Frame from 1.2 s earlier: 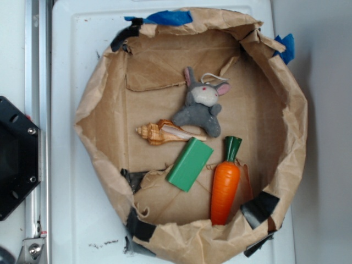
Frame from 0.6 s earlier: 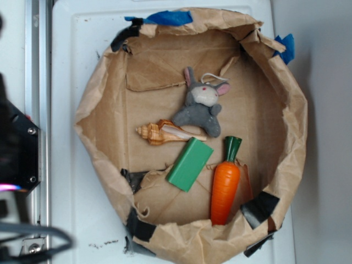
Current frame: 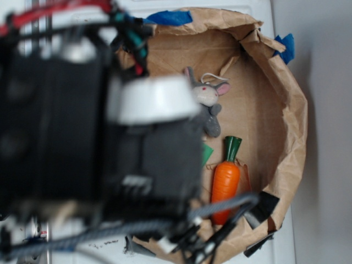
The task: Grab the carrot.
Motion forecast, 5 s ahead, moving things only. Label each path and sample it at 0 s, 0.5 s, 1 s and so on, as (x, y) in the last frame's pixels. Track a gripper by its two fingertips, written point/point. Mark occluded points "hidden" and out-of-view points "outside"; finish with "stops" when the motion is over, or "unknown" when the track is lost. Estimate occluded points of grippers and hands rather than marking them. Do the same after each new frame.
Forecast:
brown spiral seashell: hidden hidden hidden hidden hidden hidden hidden hidden (166, 141) (168, 138) (169, 135)
green rectangular block: (190, 164) hidden hidden hidden hidden (190, 164) (194, 166) (193, 171) (195, 170) (200, 165) hidden
robot's right gripper: (116, 150)/(168, 209) (124, 148)/(180, 205) (121, 138)/(171, 181) (118, 138)/(167, 171) (140, 147)/(191, 175) (166, 154)/(216, 178) (188, 172)/(236, 192) (200, 181)/(248, 199) (220, 179)/(258, 194) (227, 177)/(257, 190) (223, 148)/(249, 173)

